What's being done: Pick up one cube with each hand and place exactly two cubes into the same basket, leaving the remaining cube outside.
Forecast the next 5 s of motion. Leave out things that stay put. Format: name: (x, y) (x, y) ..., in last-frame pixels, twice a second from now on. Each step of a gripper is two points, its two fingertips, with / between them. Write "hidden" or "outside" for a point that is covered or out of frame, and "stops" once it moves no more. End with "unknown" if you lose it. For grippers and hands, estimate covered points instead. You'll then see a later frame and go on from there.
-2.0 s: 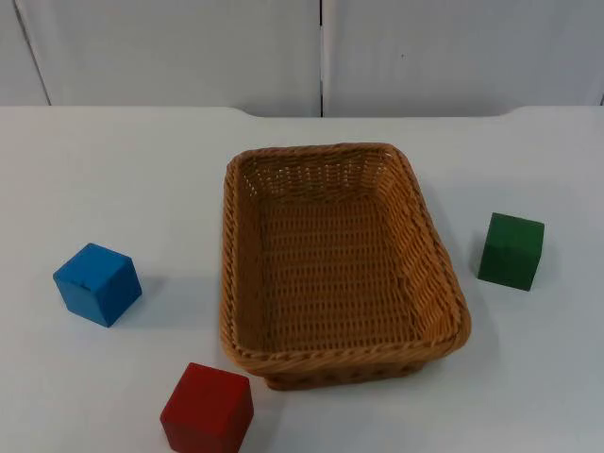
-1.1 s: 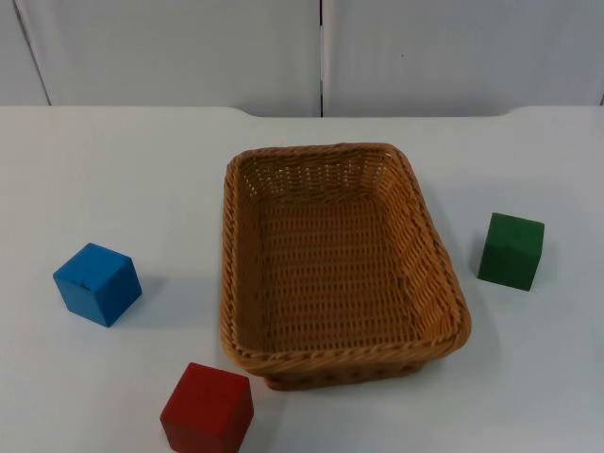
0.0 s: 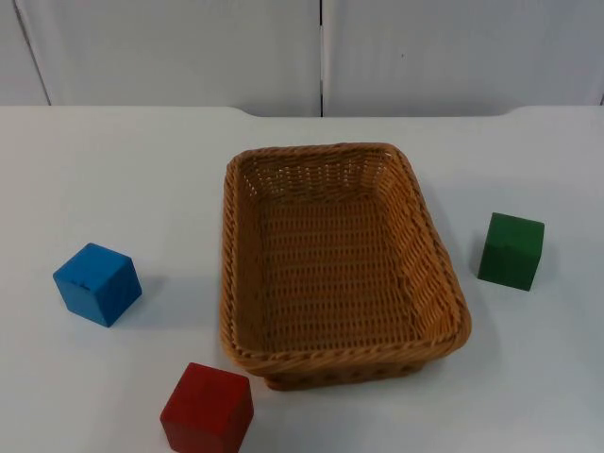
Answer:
blue cube: (98, 285) (98, 285) (98, 285) (98, 285) (98, 285) (98, 285) (98, 285) (98, 285) (95, 275) (80, 222) (65, 170)
green cube: (512, 250) (512, 250) (512, 250) (512, 250) (512, 250) (512, 250) (512, 250) (513, 250) (524, 233) (550, 149) (575, 64)
robot's left gripper: outside outside outside outside/(18, 191) outside/(60, 225) (22, 245)/(98, 262) (57, 270)/(124, 290) (65, 290)/(130, 310) (68, 291)/(127, 309) (80, 282)/(116, 292) (60, 189)/(101, 196)
robot's right gripper: outside outside outside outside (545, 166)/outside (495, 177)/(582, 195) (478, 218)/(560, 242) (473, 243)/(552, 267) (492, 252)/(534, 266) (493, 220)/(536, 235) (529, 85)/(576, 97)

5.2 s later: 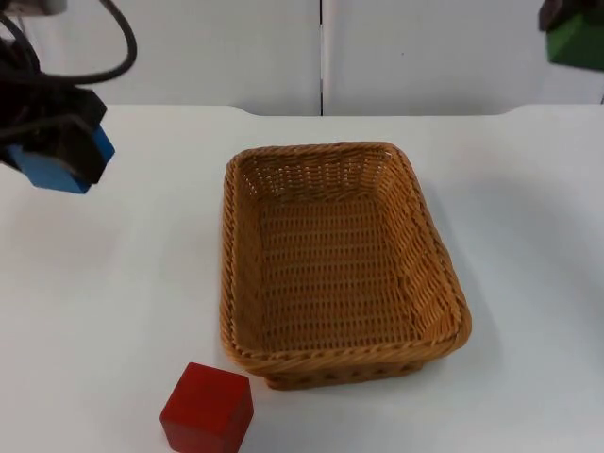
blue cube: (59, 149) (56, 142) (57, 137) (141, 147) (242, 170) (297, 224) (320, 279) (319, 296) (327, 305) stops
green cube: (585, 30) (588, 46) (590, 55) (507, 39) (408, 62) (373, 130) (357, 166) (352, 177) (352, 182) (338, 200) (331, 209)
robot's left gripper: (50, 170)/(94, 174) (45, 174)/(93, 169) (47, 171)/(97, 161) (134, 178)/(183, 173) (237, 174)/(286, 179) (287, 242)/(333, 256) (305, 283)/(347, 300) (301, 306)/(341, 324) (298, 301)/(346, 323) (297, 300)/(348, 323) (305, 248)/(358, 269)
robot's right gripper: (554, 26)/outside (578, 52)/outside (553, 62)/(599, 57) (467, 13)/(509, 7) (364, 77)/(400, 69) (338, 134)/(372, 127) (320, 174)/(353, 167) (319, 186)/(352, 178) (319, 188)/(352, 181) (313, 189)/(356, 179) (308, 119)/(354, 111)

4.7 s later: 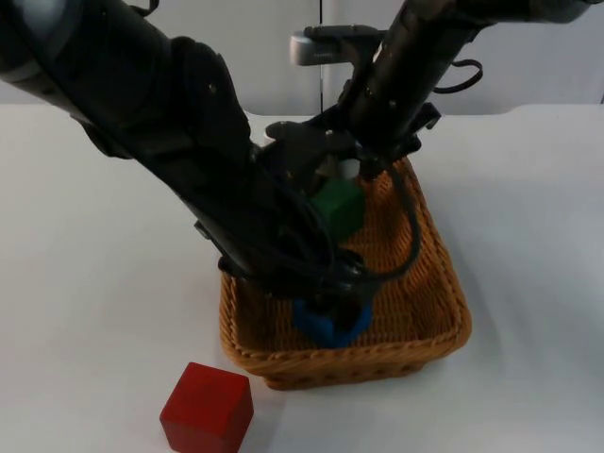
robot's left gripper: (297, 298)/(349, 321) (307, 193)/(363, 213) (297, 77)/(360, 98) (284, 10)/(353, 29) outside outside (164, 11)/(237, 40) (24, 20)/(94, 65) outside outside outside
robot's right gripper: (312, 187)/(355, 177) (310, 43)/(359, 37) outside outside outside outside outside outside outside outside outside

